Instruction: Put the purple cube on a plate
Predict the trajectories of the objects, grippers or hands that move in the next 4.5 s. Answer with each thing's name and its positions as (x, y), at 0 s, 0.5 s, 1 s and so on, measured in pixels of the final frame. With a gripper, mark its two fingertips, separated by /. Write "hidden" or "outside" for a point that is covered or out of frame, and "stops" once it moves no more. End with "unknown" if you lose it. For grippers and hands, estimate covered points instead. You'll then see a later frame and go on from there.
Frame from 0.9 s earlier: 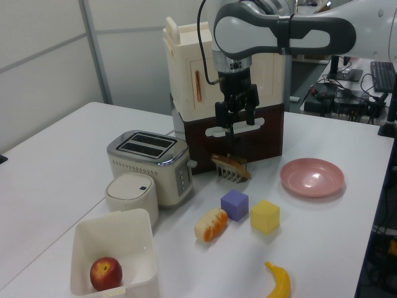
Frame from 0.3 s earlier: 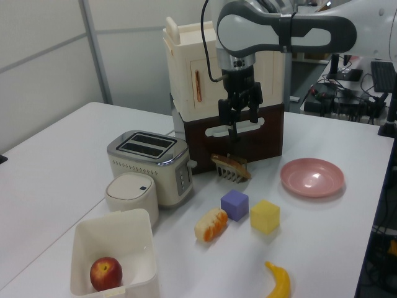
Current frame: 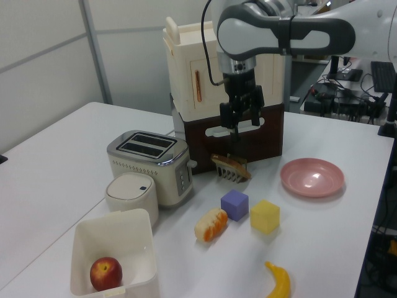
purple cube: (234, 205) (234, 205) (234, 205) (230, 206) (224, 207) (248, 183) (295, 164) (312, 169) (319, 171) (319, 171)
orange-topped bread roll: (211, 225) (211, 225) (211, 225) (209, 225) (203, 228) (204, 232) stops
gripper: (256, 126)/(236, 140) (267, 151)/(248, 165) (269, 187)/(253, 205) (245, 191)/(229, 209) (228, 203)/(214, 220) (247, 183)/(239, 194) (295, 163)/(289, 173) (317, 161)/(309, 173) (300, 140)/(291, 154) (261, 134)/(246, 150)

